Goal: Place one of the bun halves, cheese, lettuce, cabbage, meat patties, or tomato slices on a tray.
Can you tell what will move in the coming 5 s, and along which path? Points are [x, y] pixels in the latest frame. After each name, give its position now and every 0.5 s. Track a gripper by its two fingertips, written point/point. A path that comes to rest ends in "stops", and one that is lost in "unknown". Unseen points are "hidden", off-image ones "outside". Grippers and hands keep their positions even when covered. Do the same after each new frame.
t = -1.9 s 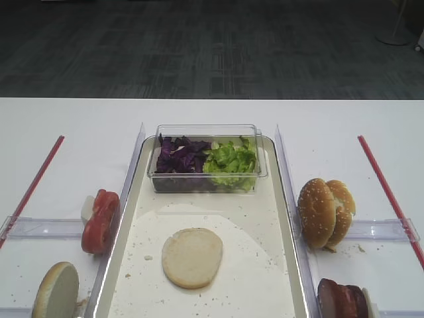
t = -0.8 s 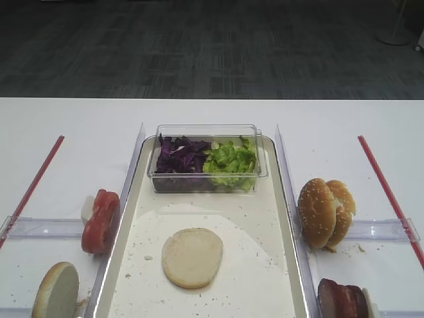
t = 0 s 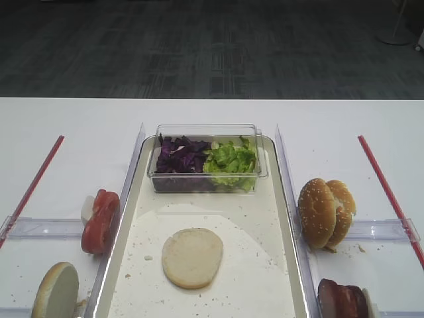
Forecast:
robot's right gripper: outside outside [404, 90]/outside [377, 115]/[414, 115] [371, 125]/[408, 125] [369, 125]/[402, 126] [328, 135]/[358, 133] [265, 153]/[292, 146] [226, 151]/[251, 143] [217, 157]/[243, 148] [211, 149]/[236, 141]

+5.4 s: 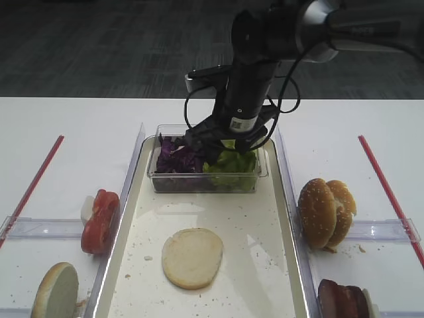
green lettuce leaf: [226, 157] [226, 159] [226, 160] [227, 162] [228, 161] [223, 145] [219, 130] [216, 121] [221, 140] [226, 159] [211, 193]
robot's right gripper: [212, 161]/[235, 153] [216, 171]/[237, 162] [218, 169]/[235, 162] [223, 167]/[229, 164] [229, 167]/[232, 165] [228, 146]/[231, 145] [221, 119]/[224, 118] [205, 126]/[208, 125] [183, 119]/[187, 117] [213, 148]/[216, 147] [214, 197]/[218, 195]

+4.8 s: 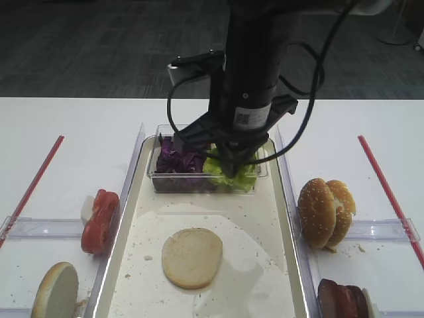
green lettuce leaf: [229, 170] [191, 218] [185, 227] [187, 230] [191, 240] [193, 246] [195, 252] [197, 257] stops
robot's right gripper: [226, 173]/[229, 172] [184, 228]/[188, 224] [180, 231]/[184, 228] [184, 236]/[187, 232] [189, 242]/[192, 239] [192, 251]/[195, 248] [191, 259]/[195, 255] [177, 267]/[202, 242] [169, 270]/[206, 235] [176, 275]/[212, 238] [145, 226]/[182, 191]

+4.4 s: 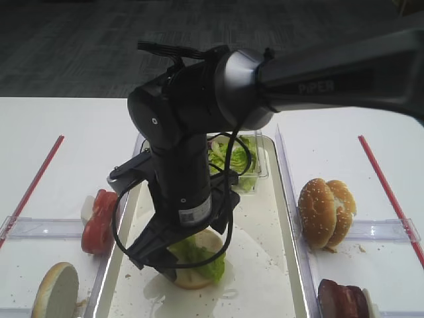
robot's right gripper: [173, 273]/[209, 236] [153, 237]/[190, 201] [143, 217]/[175, 185] [190, 179]/[217, 157] [258, 142]/[287, 128] [327, 123]/[359, 115] [380, 117]/[416, 112] [385, 117]/[420, 113] [389, 101]/outside [414, 115]/outside outside

